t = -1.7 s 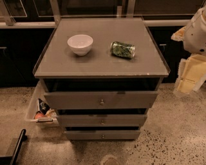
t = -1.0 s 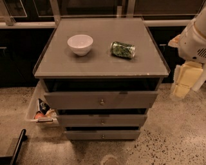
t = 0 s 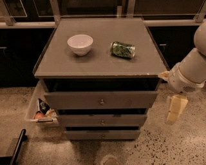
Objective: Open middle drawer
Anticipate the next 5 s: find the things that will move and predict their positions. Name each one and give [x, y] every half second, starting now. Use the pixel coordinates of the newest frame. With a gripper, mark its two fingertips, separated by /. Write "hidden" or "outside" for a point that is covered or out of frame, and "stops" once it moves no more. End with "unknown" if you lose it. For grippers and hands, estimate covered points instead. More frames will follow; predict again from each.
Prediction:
robot gripper: [158, 76]/[169, 123] [155, 85]/[169, 132] [153, 89]/[168, 135] [152, 92]/[164, 138] [150, 99]/[160, 142] [147, 102]/[157, 144] [146, 104]/[156, 146] [144, 109]/[153, 148] [141, 114]/[150, 150] [137, 115]/[146, 151] [134, 114]/[142, 149]

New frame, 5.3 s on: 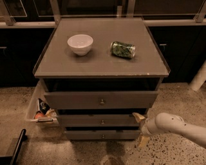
robot gripper: [133, 113]/[140, 148] [129, 111]/[134, 143] [127, 109]/[129, 140] [125, 108]/[126, 138] [123, 109]/[123, 134] [122, 111]/[121, 128] [122, 114]/[121, 124] [122, 114]/[121, 124] [122, 114]/[121, 124] [122, 112]/[122, 133] [123, 116]/[124, 134]

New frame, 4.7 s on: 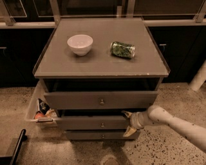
gray wooden drawer: [102, 120] [102, 122] [102, 124] [101, 126] [101, 126] [101, 126] [101, 127] [101, 129] stops
robot gripper: [122, 112]/[124, 136] [123, 118]/[124, 132] [124, 123]/[124, 133] [125, 125]/[125, 135] [125, 125]/[125, 135] [126, 122]/[127, 145] [127, 125]/[128, 144] [129, 130]/[128, 141] [129, 131]/[128, 142] [129, 132]/[129, 142] [130, 133]/[130, 145]

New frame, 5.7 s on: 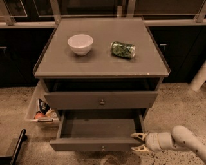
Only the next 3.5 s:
robot gripper: [131, 135]/[131, 148] [133, 140]/[134, 151] [134, 141]/[135, 154] [134, 140]/[135, 157] [134, 139]/[136, 160] [134, 128]/[140, 163] [133, 120]/[142, 159] [136, 114]/[144, 155]

